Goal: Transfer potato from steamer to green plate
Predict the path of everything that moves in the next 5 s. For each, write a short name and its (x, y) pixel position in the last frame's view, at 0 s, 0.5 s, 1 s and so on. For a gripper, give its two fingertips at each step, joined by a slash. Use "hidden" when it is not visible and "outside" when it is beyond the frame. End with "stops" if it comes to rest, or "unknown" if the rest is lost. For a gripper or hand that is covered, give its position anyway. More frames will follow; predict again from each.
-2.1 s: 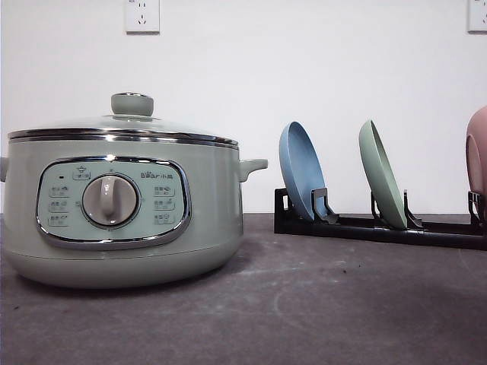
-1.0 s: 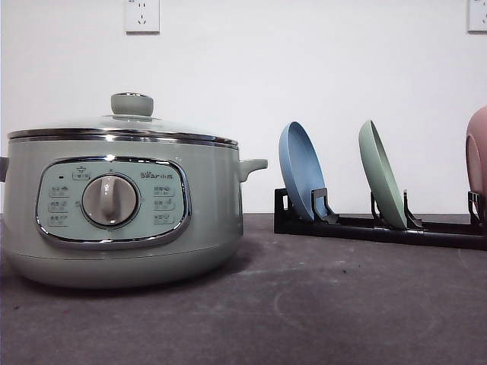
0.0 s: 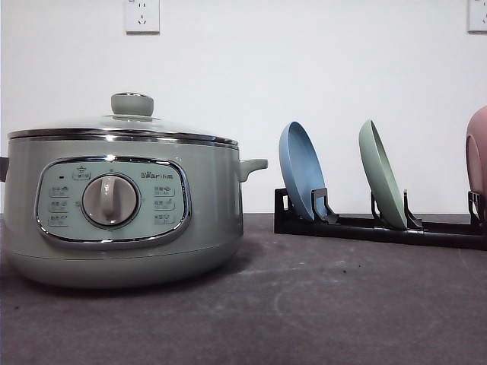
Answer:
green plate: (383, 174) (383, 174) (383, 174) (383, 174) (383, 174) (383, 174) (383, 174) (382, 174) (381, 142) (381, 65) (409, 47)
right gripper: outside outside outside (384, 0)/(435, 11) (356, 51)/(402, 74) (346, 109)/(385, 122) (352, 132)/(377, 135) (355, 137)/(370, 134) (354, 102)/(367, 98) (353, 19)/(364, 16) outside

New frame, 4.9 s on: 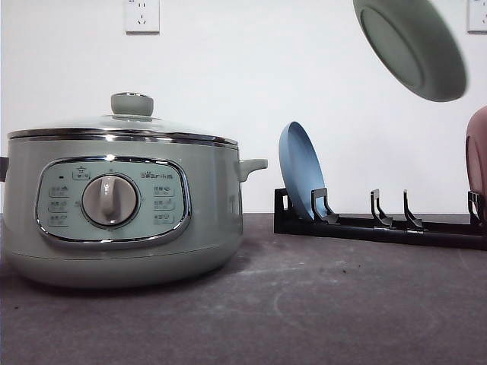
green plate: (409, 38) (407, 81) (391, 193) (379, 263) (374, 294) (376, 300) stops
left gripper: outside outside outside outside outside outside outside outside outside (58, 14)/(119, 0) (91, 65)/(153, 44)
right gripper: outside (374, 48)/(380, 38) (354, 186)/(359, 173) (347, 289)/(353, 275) (328, 267)/(341, 255) (301, 161)/(327, 155) (288, 16)/(326, 34) outside outside outside outside

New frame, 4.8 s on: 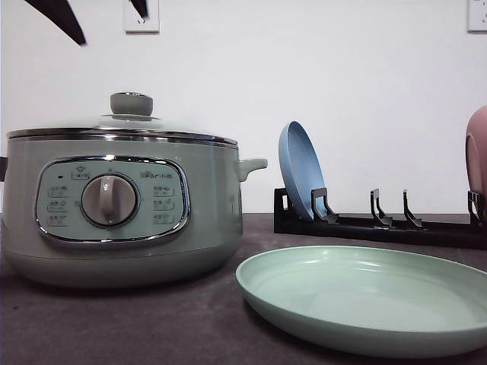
glass steamer lid: (124, 125) (124, 125) (124, 125) (124, 125) (124, 125) (124, 125) (124, 125) (124, 125) (123, 122) (84, 65) hidden
left gripper: (83, 44)/(145, 18) (107, 106)/(167, 96) (106, 120)/(167, 113) (105, 115)/(164, 107) (105, 109)/(160, 101) (105, 106)/(157, 98) (108, 112)/(159, 104) (111, 117)/(160, 111) (112, 114)/(151, 109) (74, 52)/(108, 46) outside

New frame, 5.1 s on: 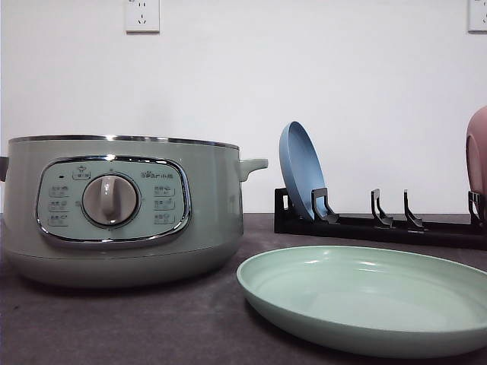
orange-brown potato: hidden hidden hidden hidden hidden (175, 44) (282, 9) (351, 102) (363, 226) (367, 275) (367, 275)
right gripper: outside (100, 52)/(160, 91) (101, 95)/(153, 124) (102, 138)/(145, 158) (105, 166)/(142, 177) (145, 36)/(187, 47) outside (335, 122)/(378, 118) (336, 219)/(377, 213) (339, 241)/(383, 236) (339, 137)/(400, 144)

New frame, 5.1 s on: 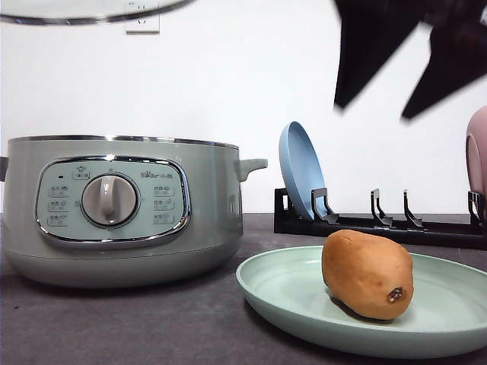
glass steamer lid: (82, 2) (111, 43) (112, 81) (116, 95) (119, 110) (122, 116) (123, 119) (123, 120) (123, 123) stops
left gripper: outside (91, 22)/(132, 21) (95, 62)/(135, 58) (102, 80)/(140, 76) (109, 99)/(147, 96) (113, 107)/(150, 104) (115, 111)/(152, 108) (115, 112)/(152, 109) (116, 113)/(152, 111) (112, 114)/(153, 108) (88, 50)/(135, 36)

